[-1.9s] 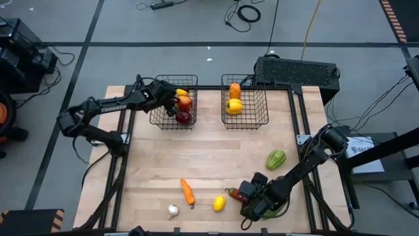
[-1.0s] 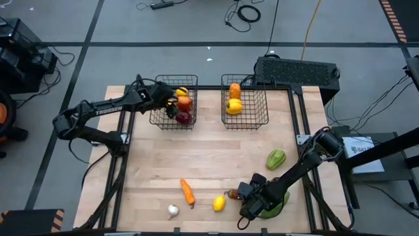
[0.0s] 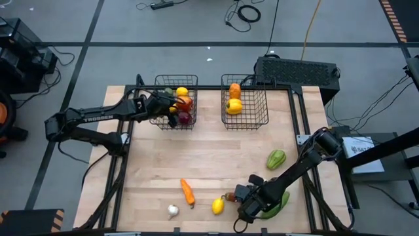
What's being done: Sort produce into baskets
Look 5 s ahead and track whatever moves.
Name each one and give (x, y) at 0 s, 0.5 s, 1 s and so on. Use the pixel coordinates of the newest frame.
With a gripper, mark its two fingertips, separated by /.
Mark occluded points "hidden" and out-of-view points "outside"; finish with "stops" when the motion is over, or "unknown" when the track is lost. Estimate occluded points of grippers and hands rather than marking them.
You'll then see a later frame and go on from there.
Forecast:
dark red chili pepper: (234, 197) (230, 170) (227, 146) hidden hidden (249, 103) stops
robot's left gripper: (173, 102)/(180, 111) (171, 104)/(179, 113) (170, 104)/(178, 113) (172, 103)/(180, 113) (172, 103)/(180, 113) (173, 102)/(181, 112) (176, 102)/(184, 112) (185, 106)/(191, 117) (186, 113)/(191, 125) stops
robot's right gripper: (243, 201)/(244, 196) (238, 172)/(239, 167) (237, 116)/(239, 111) (247, 92)/(252, 89) (249, 100)/(254, 98) (245, 101)/(255, 94) (250, 134)/(260, 125) (256, 175)/(262, 162) (260, 185)/(269, 174) (256, 185)/(266, 174) (260, 185)/(270, 176)

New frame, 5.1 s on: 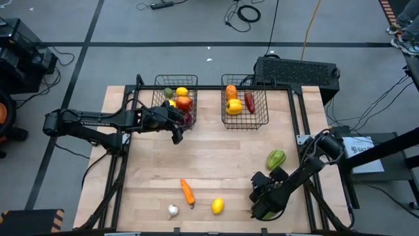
white garlic bulb: hidden hidden hidden hidden (241, 128) (242, 107) hidden hidden hidden (242, 96) (242, 96)
robot's left gripper: (186, 114)/(191, 126) (186, 114)/(191, 126) (186, 114)/(191, 126) (186, 114)/(191, 126) (185, 117)/(190, 129) (185, 122)/(189, 134) (184, 125)/(187, 137) (183, 128)/(187, 141) (183, 132)/(186, 144) (175, 158)/(176, 172) (169, 176)/(167, 191)
robot's right gripper: (260, 186)/(270, 176) (263, 184)/(269, 178) (256, 185)/(262, 178) (245, 166)/(251, 159) (239, 130)/(245, 123) (250, 100)/(254, 93) (243, 89)/(248, 82) (243, 90)/(250, 84) (233, 102)/(242, 92) (216, 154)/(223, 140) (210, 198)/(210, 182)

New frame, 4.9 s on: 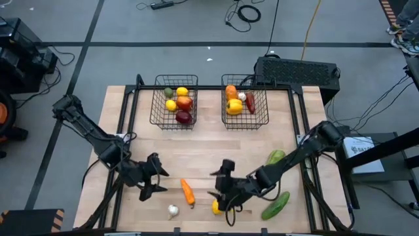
yellow lemon: (217, 206) (217, 206) (217, 206) (217, 206) (217, 206) (215, 202) (208, 190) (198, 157) (193, 156) stops
robot's left gripper: (169, 176)/(167, 190) (169, 177)/(168, 191) (173, 172)/(172, 186) (176, 172)/(175, 186) (176, 172)/(176, 187) (177, 171)/(176, 187) (178, 168)/(178, 183) (178, 153)/(182, 167) (184, 153)/(189, 166) (191, 148)/(196, 160) (192, 149)/(196, 159)
robot's right gripper: (208, 191)/(210, 175) (216, 211)/(213, 194) (221, 214)/(215, 197) (220, 213)/(213, 197) (219, 211)/(213, 196) (217, 207)/(213, 196) (209, 197)/(206, 186) (198, 159)/(198, 149) (193, 157)/(193, 148) stops

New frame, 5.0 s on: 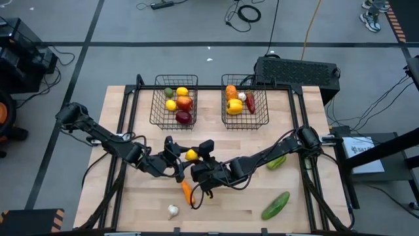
yellow lemon: (192, 155) (192, 155) (193, 154) (189, 141) (177, 108) (173, 112) (169, 116) (166, 119) stops
robot's left gripper: (192, 149)/(196, 159) (193, 150)/(196, 160) (193, 151)/(196, 161) (188, 136)/(192, 147) (174, 104)/(180, 112) (167, 108)/(174, 115) (170, 110)/(179, 121) (182, 150)/(180, 166) (181, 172)/(176, 187) (185, 176)/(179, 190) (185, 179)/(180, 189)
robot's right gripper: (192, 157)/(193, 148) (192, 157)/(192, 148) (192, 160)/(194, 144) (202, 168)/(206, 151) (209, 166)/(214, 149) (207, 166)/(211, 148) (212, 168)/(216, 151) (216, 175)/(221, 157) (216, 178)/(220, 160) stops

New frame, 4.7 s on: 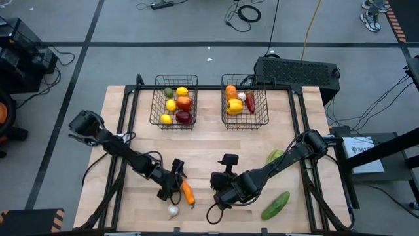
long orange pepper: (187, 192) (189, 191) (191, 190) (193, 190) (198, 185) (199, 173) (197, 165) (198, 157) (207, 152) (213, 142) (217, 130)
robot's left gripper: (186, 177)/(180, 190) (185, 179)/(181, 187) (184, 180)/(182, 185) (185, 182)/(184, 186) (189, 180)/(188, 183) (191, 164)/(191, 168) (192, 149)/(192, 154) (195, 151)/(195, 155) (204, 145)/(205, 149) stops
robot's right gripper: (215, 179)/(219, 161) (215, 179)/(219, 161) (215, 179)/(219, 161) (214, 180)/(218, 161) (210, 178)/(216, 159) (227, 161)/(236, 142) (214, 164)/(223, 142) (208, 163)/(210, 137) (207, 164)/(207, 140) (206, 154)/(207, 141) (207, 152)/(207, 143)

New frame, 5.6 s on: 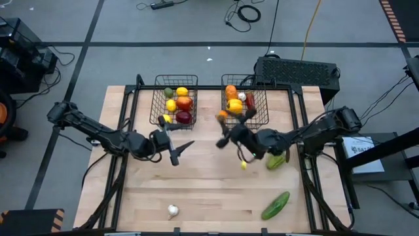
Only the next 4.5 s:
long orange pepper: (223, 116) hidden hidden (246, 117) stops
robot's right gripper: (216, 116)/(222, 109) (235, 95)/(241, 92) (243, 96)/(249, 95) (238, 103)/(247, 101) (236, 113)/(246, 106) (255, 152)/(262, 143) (266, 178)/(271, 168) (276, 198)/(278, 186) (280, 207)/(279, 195) (282, 212)/(279, 198)

